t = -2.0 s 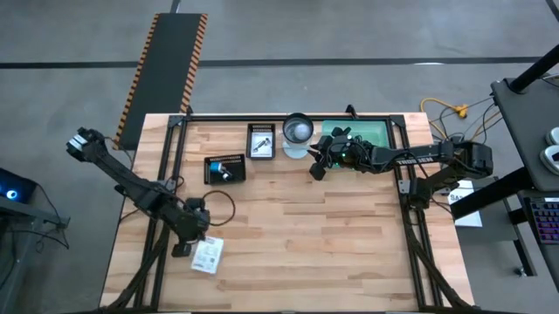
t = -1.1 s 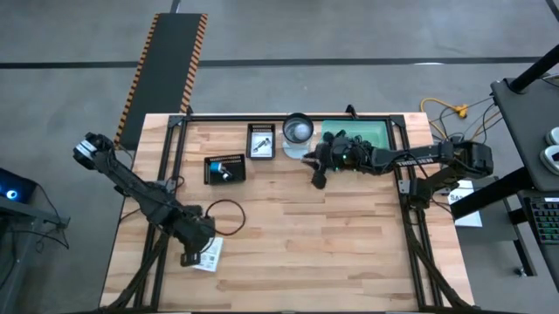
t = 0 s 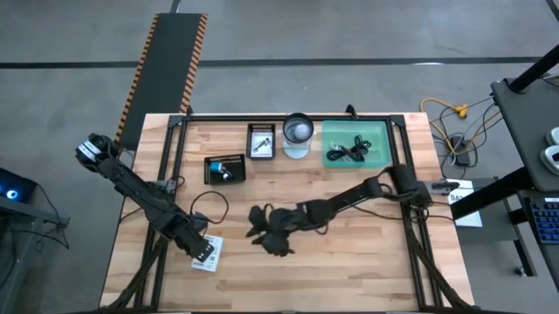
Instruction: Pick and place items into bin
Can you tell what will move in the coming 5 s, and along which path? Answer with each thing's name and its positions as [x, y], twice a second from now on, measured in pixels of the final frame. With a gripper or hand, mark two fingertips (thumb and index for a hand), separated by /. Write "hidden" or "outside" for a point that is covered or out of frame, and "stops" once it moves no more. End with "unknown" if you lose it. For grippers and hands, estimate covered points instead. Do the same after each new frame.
white printed packet: [207, 253] [209, 257] [211, 261] [225, 250] [231, 242] [234, 240] [237, 240] [239, 239] [239, 239] [238, 239] [234, 238]
robot's left gripper: [196, 250]/[196, 250] [197, 251]/[197, 251] [200, 254]/[200, 254] [215, 245]/[215, 245] [222, 237]/[222, 237] [222, 236]/[222, 236] [226, 235]/[226, 235] [228, 237]/[228, 237] [227, 237]/[227, 237] [227, 239]/[227, 239] [222, 235]/[222, 235]
robot's right gripper: [250, 242]/[246, 237] [245, 255]/[240, 251] [244, 257]/[238, 253] [246, 255]/[241, 251] [250, 249]/[243, 246] [248, 238]/[241, 236] [250, 237]/[243, 235] [257, 232]/[250, 231] stops

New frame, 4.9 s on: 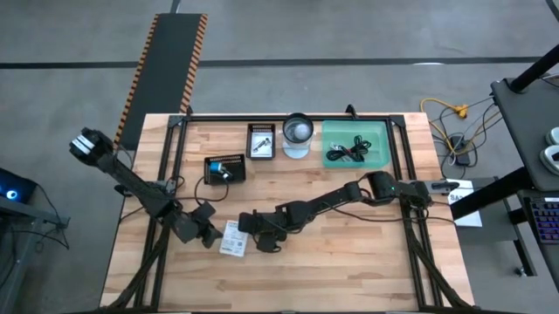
white printed packet: [234, 238] [234, 238] [232, 238] [231, 237] [232, 236] [235, 236] [237, 236] [240, 227] [246, 202] [243, 165] [251, 126]
robot's left gripper: [223, 236]/[223, 236] [226, 236]/[226, 236] [218, 234]/[218, 234] [218, 234]/[218, 234] [218, 233]/[218, 233] [224, 233]/[224, 233] [225, 233]/[225, 233] [228, 236]/[228, 236] [229, 233]/[229, 233] [229, 230]/[229, 230] [230, 227]/[230, 227]
robot's right gripper: [253, 232]/[247, 231] [253, 230]/[247, 228] [253, 230]/[247, 229] [247, 233]/[242, 231] [247, 232]/[239, 230] [248, 233]/[238, 231] [245, 232]/[240, 231] [245, 220]/[244, 220] [253, 201]/[252, 201] [252, 163]/[252, 162] [257, 134]/[258, 133]

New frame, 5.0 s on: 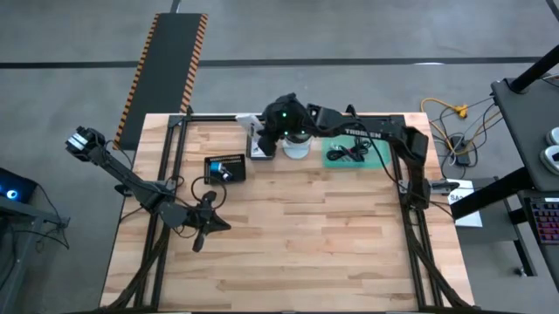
white printed packet: [251, 126] [255, 123] [259, 120] [253, 120] [253, 129] [258, 138] [257, 140] [256, 140] [256, 141] [255, 141] [259, 143]
human hand: outside outside outside outside outside [279, 311]/[286, 303] [262, 306]/[270, 291] [262, 308]/[269, 294] [263, 309]/[269, 297] [263, 311]/[268, 299] [266, 312]/[270, 304]

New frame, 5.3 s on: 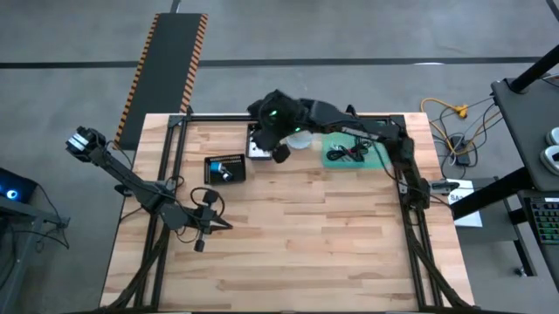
robot's left gripper: [232, 228]/[232, 228] [235, 212]/[235, 212] [234, 203]/[234, 203] [241, 183]/[241, 183] [242, 176]/[242, 176] [239, 175]/[239, 175] [226, 181]/[226, 181] [224, 186]/[224, 186] stops
robot's right gripper: [252, 139]/[250, 137] [261, 159]/[261, 159] [306, 166]/[306, 166] [345, 162]/[345, 162] [356, 170]/[356, 170] stops

